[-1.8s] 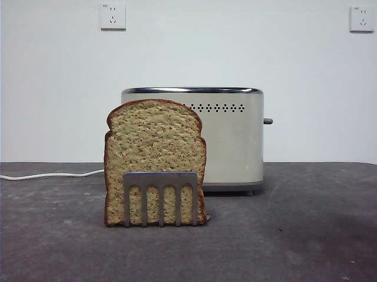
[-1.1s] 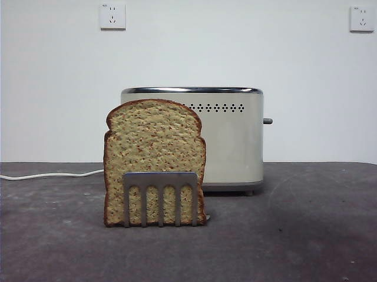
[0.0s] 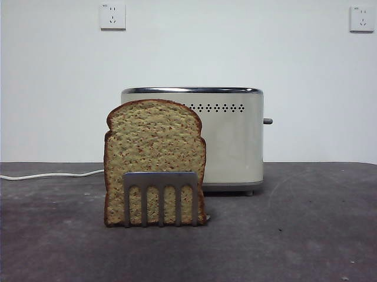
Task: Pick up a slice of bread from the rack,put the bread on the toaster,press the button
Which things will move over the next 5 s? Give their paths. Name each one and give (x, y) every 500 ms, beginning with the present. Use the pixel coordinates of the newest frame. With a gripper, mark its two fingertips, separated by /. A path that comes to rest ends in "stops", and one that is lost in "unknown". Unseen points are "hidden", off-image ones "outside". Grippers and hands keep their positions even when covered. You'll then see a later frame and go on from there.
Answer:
slice of bread: (155, 164) (155, 164) (155, 164) (155, 164) (155, 164) (155, 163) (164, 120) (186, 20) (182, 30) (186, 56) (188, 88)
left gripper: outside outside outside outside (159, 100)/(163, 95) (156, 119)/(157, 115) (156, 116)/(157, 113) outside outside (183, 30)/(184, 28) (189, 53)/(191, 52)

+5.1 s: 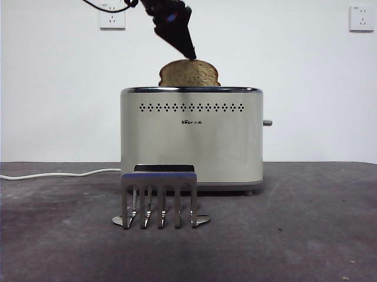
slice of bread: (189, 98) (189, 98) (189, 98) (189, 98) (189, 100) (189, 109) (189, 119) (188, 119) (187, 105) (187, 97) (187, 97)
gray toaster lever: (267, 123) (268, 122) (269, 122) (269, 122) (269, 124) (268, 133) (268, 145) (268, 145) (268, 130) (268, 121) (268, 121)
right gripper: outside (280, 45)/(281, 47) (274, 73)/(275, 74) (268, 101)/(269, 103) (264, 116)/(266, 117) (263, 126)/(264, 128) (262, 138)/(263, 139) (264, 130)/(265, 132) (276, 80)/(277, 82) (283, 52)/(284, 53) outside

